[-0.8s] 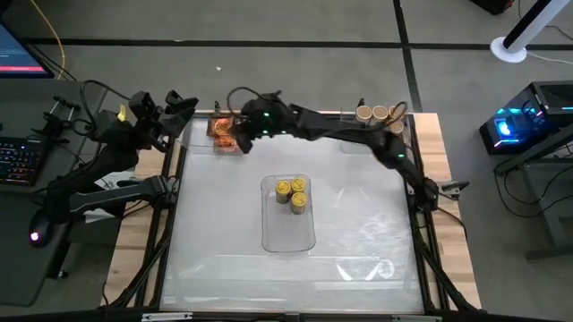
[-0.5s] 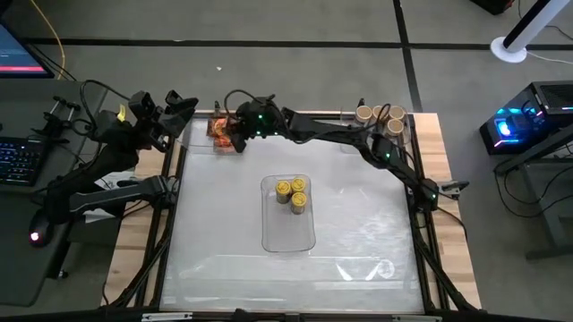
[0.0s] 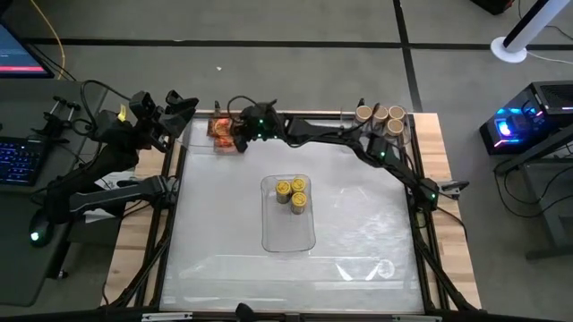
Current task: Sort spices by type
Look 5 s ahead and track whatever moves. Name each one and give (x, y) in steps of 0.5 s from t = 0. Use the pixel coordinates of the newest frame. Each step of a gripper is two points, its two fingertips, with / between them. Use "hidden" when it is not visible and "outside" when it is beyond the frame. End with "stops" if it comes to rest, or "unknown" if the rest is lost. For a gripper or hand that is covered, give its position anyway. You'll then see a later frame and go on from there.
robot's left gripper: (200, 99)/(197, 107) (200, 99)/(197, 107) (203, 99)/(200, 107) (205, 99)/(202, 107) (205, 99)/(202, 107) (220, 107)/(222, 113) (248, 132)/(248, 133) (232, 142)/(232, 142) (229, 165)/(229, 165) stops
robot's right gripper: (230, 130)/(231, 129) (232, 142)/(232, 141) (231, 147)/(232, 146) (232, 150)/(235, 145) (231, 143)/(235, 135) (247, 108)/(248, 107) (314, 116)/(314, 116) (360, 145)/(360, 145) (358, 143)/(358, 143) (363, 158)/(363, 158) (367, 170)/(367, 170)

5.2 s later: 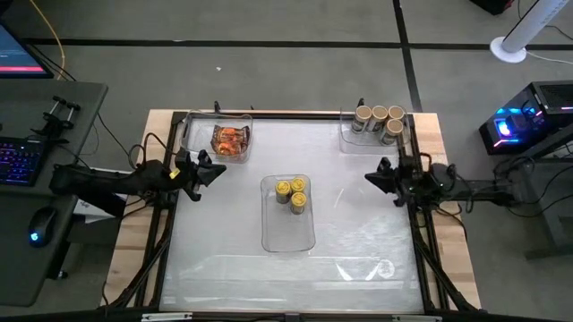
robot's left gripper: (227, 168)/(227, 168) (227, 168)/(227, 168) (214, 162)/(214, 162) (215, 170)/(215, 170) (225, 189)/(225, 189) stops
robot's right gripper: (365, 175)/(365, 175) (357, 184)/(357, 184) stops

